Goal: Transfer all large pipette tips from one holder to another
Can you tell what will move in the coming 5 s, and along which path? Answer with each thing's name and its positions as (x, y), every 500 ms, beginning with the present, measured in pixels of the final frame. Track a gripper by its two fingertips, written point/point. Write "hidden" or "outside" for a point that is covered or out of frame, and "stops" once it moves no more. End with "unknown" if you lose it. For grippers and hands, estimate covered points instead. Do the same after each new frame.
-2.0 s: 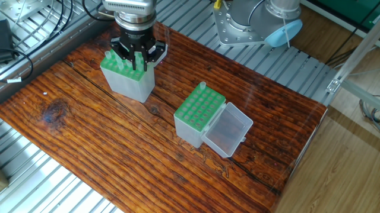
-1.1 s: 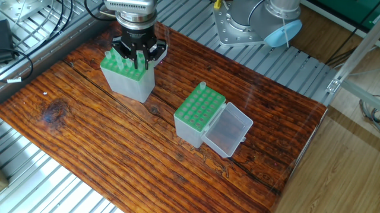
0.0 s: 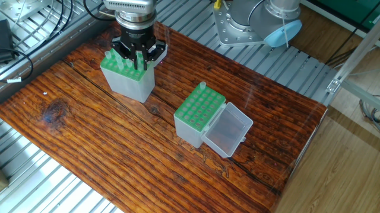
gripper: (147, 68)/(137, 67) (147, 68)/(137, 67) (146, 68)/(137, 67) (145, 67)/(138, 67) (144, 67)/(138, 66) (144, 65)/(138, 65) (144, 64)/(139, 63) (145, 62)/(139, 62) (144, 61)/(139, 60) stops

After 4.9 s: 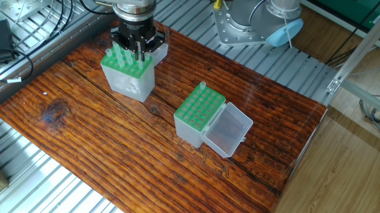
large clear pipette tip: (141, 67) (141, 66) (140, 66) (140, 65) (140, 64) (140, 62) (139, 60) (139, 57) (139, 56) stops
gripper: (144, 58)/(139, 58) (144, 57)/(138, 57) (144, 57)/(138, 56) (144, 57)/(138, 56) (143, 56)/(137, 56) (143, 54)/(137, 54) (143, 51)/(138, 51) (143, 48)/(137, 48) (142, 47)/(137, 46) (142, 46)/(137, 45) (142, 44)/(137, 43)

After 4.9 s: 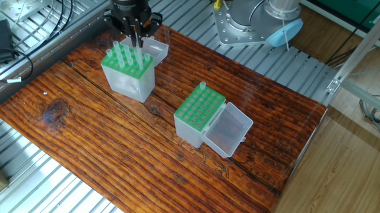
large clear pipette tip: (139, 53) (139, 51) (140, 49) (140, 48) (140, 47) (141, 46) (143, 45) (144, 44) (145, 43) (147, 42) (152, 41)
gripper: (142, 44)/(137, 44) (142, 42)/(137, 41) (143, 40)/(138, 39) (143, 38)/(138, 38) (144, 38)/(139, 37) (145, 37)/(140, 36) (146, 35)/(141, 35) (147, 34)/(142, 33) (149, 32)/(143, 32) (150, 31)/(145, 31) (153, 30)/(148, 29)

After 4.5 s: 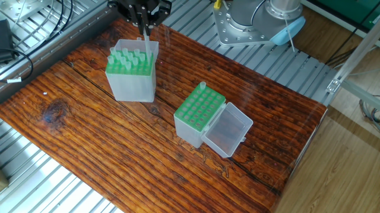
large clear pipette tip: (147, 42) (152, 41) (157, 40) (164, 40) (176, 45) (184, 49) (188, 54) (186, 59) (179, 60) (172, 60) (170, 64)
gripper: (150, 31)/(145, 31) (153, 30)/(148, 29) (157, 28)/(152, 27) (169, 27)/(164, 26) (180, 30)/(175, 29) (191, 35)/(185, 33) (194, 40)/(188, 38) (189, 45)/(185, 43) (184, 47)/(179, 45) (178, 47)/(173, 45) (175, 51)/(170, 49)

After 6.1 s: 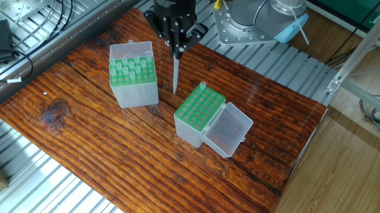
large clear pipette tip: (176, 67) (188, 70) (200, 72) (208, 73) (213, 69) (219, 64) (220, 63) (219, 62) (221, 60) (222, 60) (218, 63)
gripper: (180, 53)/(177, 52) (179, 48)/(175, 46) (199, 55)/(194, 54) (217, 61)/(213, 59) (229, 62)/(225, 60) (228, 53)/(225, 52) (227, 48)/(224, 47) (225, 49)/(221, 48) (231, 45)/(228, 44) (226, 47)/(223, 46) (224, 50)/(221, 49)

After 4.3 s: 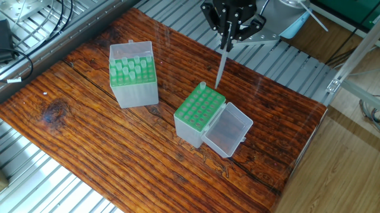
large clear pipette tip: (223, 59) (220, 62) (218, 64) (219, 65) (220, 66) (220, 67) stops
gripper: (230, 45)/(227, 44) (224, 48)/(221, 47) (224, 51)/(221, 50) (226, 52)/(223, 51) (226, 53)/(223, 51) (227, 53)/(224, 52) (228, 54)/(224, 53) (228, 56)/(222, 53) (228, 56)/(219, 53) stops

